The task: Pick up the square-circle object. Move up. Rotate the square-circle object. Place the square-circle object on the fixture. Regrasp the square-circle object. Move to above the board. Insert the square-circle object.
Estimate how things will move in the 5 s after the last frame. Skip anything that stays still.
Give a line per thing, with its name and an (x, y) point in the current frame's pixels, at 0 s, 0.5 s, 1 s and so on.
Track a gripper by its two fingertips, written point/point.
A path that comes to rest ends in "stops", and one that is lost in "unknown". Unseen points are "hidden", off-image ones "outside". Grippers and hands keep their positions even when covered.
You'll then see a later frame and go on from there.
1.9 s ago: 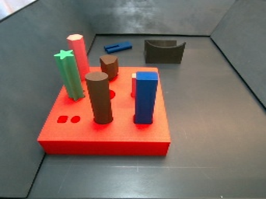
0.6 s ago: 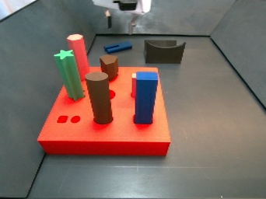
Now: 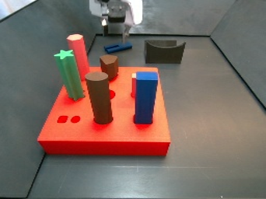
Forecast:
blue two-pronged square-circle piece: (118, 47) (118, 47) (118, 47) (118, 47) (117, 47) (117, 45) (118, 36) (124, 24) (125, 24) (127, 25) (127, 26)
gripper: (125, 43)/(108, 37) (122, 51)/(106, 44) (123, 55)/(107, 48) (118, 53)/(111, 50) (116, 53)/(110, 50) (117, 51)/(110, 48) (118, 41)/(111, 39) (124, 30)/(116, 28) (122, 30)/(117, 27) (121, 30)/(118, 27) (119, 30)/(120, 27)

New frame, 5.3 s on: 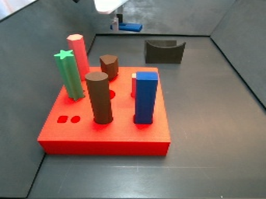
blue two-pronged square-circle piece: (127, 27) (125, 28) (124, 29) (121, 30) (118, 30) (118, 37) (118, 45) (118, 52) stops
gripper: (118, 30)/(121, 27) (116, 30)/(123, 27) (115, 30)/(124, 27) (114, 29)/(125, 28) (114, 29)/(125, 28) (114, 36)/(124, 36) (114, 44)/(124, 43) (115, 49)/(124, 49) (109, 47)/(131, 46) (109, 36)/(132, 35) (108, 28)/(131, 25)

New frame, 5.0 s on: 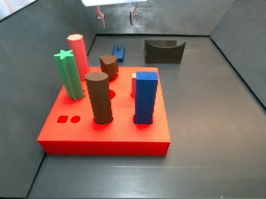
gripper: (108, 28)/(131, 25) (109, 32)/(130, 27) (111, 34)/(127, 26) (115, 34)/(124, 26) (119, 34)/(120, 26) (123, 34)/(116, 26) (127, 33)/(113, 27) (129, 32)/(110, 28) (131, 30)/(108, 30) (131, 30)/(108, 31) (130, 39)/(108, 39)

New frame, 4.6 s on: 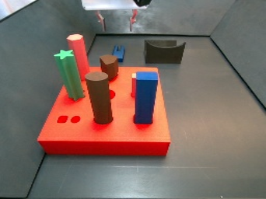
blue two-pronged square-circle piece: (118, 54) (118, 54) (118, 54) (118, 54) (117, 47) (117, 37) (117, 27) (116, 16) (115, 4) (127, 5) (139, 6)
gripper: (131, 31)/(107, 32) (130, 41)/(108, 41) (130, 47)/(108, 47) (130, 51)/(109, 51) (125, 46)/(115, 46) (125, 36)/(115, 36) (125, 26)/(114, 26) (125, 14)/(114, 15) (125, 1)/(113, 2) (134, 4)/(122, 4) (148, 6)/(136, 6)

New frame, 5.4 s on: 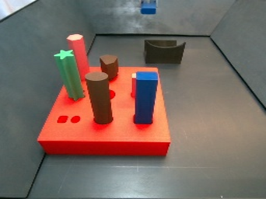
blue two-pronged square-circle piece: (148, 7) (158, 0) (160, 8) (163, 15) (165, 25) (165, 42) (165, 47) stops
gripper: (156, 7)/(144, 7) (163, 3)/(151, 3) (169, 2)/(156, 2) (171, 10)/(159, 10) (169, 32)/(158, 32) (168, 48)/(158, 47) (176, 49)/(153, 49) (179, 34)/(154, 34) (182, 22)/(156, 21) (189, 5)/(159, 2) (191, 2)/outside

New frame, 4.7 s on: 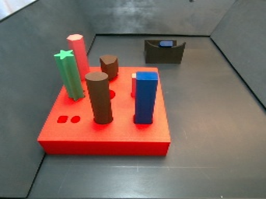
blue two-pronged square-circle piece: (165, 47) (165, 47) (165, 47) (165, 47) (165, 47) (165, 47) (165, 47) (165, 47) (162, 45) (154, 33) (143, 13)
gripper: (191, 1)/outside (190, 2)/outside (189, 1)/outside outside outside outside (179, 19)/(153, 18) (176, 37)/(152, 37) (168, 47)/(157, 47) (158, 32)/(147, 32) (145, 12)/(133, 11)

